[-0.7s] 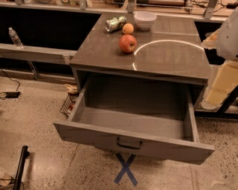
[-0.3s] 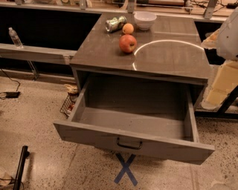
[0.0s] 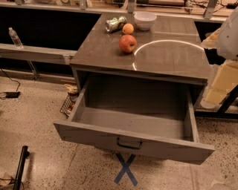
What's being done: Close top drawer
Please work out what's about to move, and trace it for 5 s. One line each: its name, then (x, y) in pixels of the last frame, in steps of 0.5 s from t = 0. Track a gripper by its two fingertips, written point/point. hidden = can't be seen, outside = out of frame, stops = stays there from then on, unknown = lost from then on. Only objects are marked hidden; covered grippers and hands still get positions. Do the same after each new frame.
grey drawer with black handle: (135, 118) (135, 118) (135, 118) (135, 118) (135, 118) (135, 118) (135, 118) (135, 118) (135, 117) (135, 115) (135, 109)
robot gripper with yellow fingers: (202, 45)/(202, 105) (199, 83)/(200, 112) (198, 119)/(200, 124) (193, 147)/(194, 153) (189, 161)/(190, 167) (184, 166)/(185, 172) (173, 169)/(175, 174) (170, 159)/(172, 164) (167, 151)/(168, 157) (163, 144)/(164, 150) (159, 136)/(160, 141)

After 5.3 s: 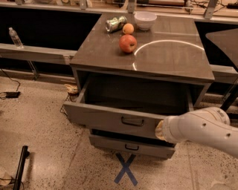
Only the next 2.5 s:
grey drawer with black handle: (135, 106) (136, 102) (136, 98) (136, 97) stops
robot gripper with yellow fingers: (156, 129)/(157, 135) (156, 122)/(157, 128) (157, 117)/(158, 122) (159, 114)/(160, 119) (162, 111)/(163, 117) (163, 117)/(164, 122)

